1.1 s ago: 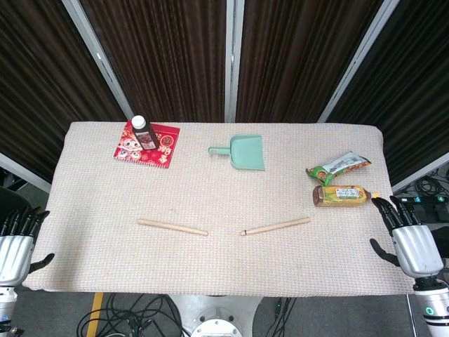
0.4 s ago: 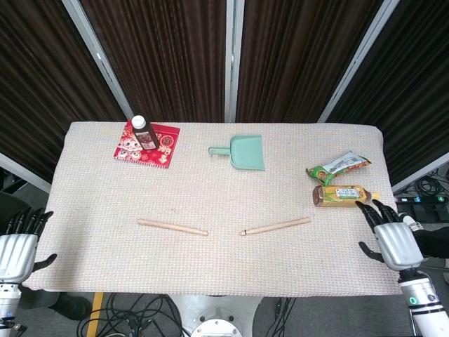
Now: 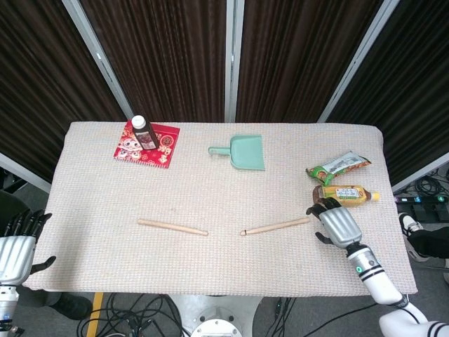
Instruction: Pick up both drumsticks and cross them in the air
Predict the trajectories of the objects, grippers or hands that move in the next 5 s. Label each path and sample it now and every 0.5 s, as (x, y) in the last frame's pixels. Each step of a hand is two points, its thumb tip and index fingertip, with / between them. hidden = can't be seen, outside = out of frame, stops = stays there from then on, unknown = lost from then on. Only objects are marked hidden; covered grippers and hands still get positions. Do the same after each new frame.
wooden drumstick: (275, 227) (275, 227) (275, 227) (275, 227) (275, 227) (276, 222) (283, 210) (296, 197) (297, 200) stops
left robot hand: (55, 258)/(51, 214) (55, 259)/(51, 215) (54, 260)/(50, 216) (54, 260)/(49, 217) (53, 260)/(48, 217) (62, 252)/(61, 210) (86, 238)/(91, 202) (130, 226)/(138, 204) (150, 229)/(157, 212) (151, 230)/(157, 216) (152, 229)/(157, 217)
right robot hand: (316, 234)/(307, 213) (301, 227)/(294, 216) (296, 227)/(290, 218) (295, 227)/(290, 220) (294, 227)/(289, 220) (297, 222)/(292, 215) (307, 212)/(303, 204) (324, 201)/(321, 192) (324, 204)/(321, 195) stops

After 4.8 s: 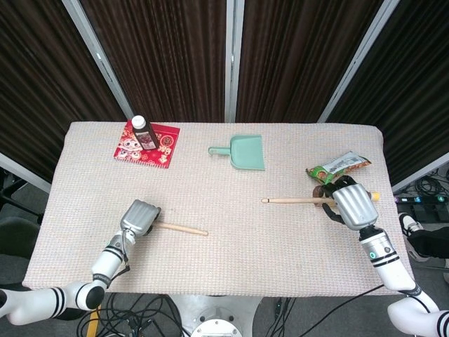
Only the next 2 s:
wooden drumstick: (173, 227) (177, 222) (180, 211) (199, 207) (212, 211)
wooden drumstick: (298, 200) (301, 202) (298, 211) (258, 223) (231, 220)
left robot hand: (151, 230)/(157, 217) (154, 228)/(158, 218) (159, 223)/(162, 213) (178, 220)/(180, 210) (191, 223)/(193, 213)
right robot hand: (323, 204)/(322, 196) (326, 206)/(323, 197) (319, 217)/(317, 208) (277, 229)/(275, 220) (250, 226)/(248, 218)

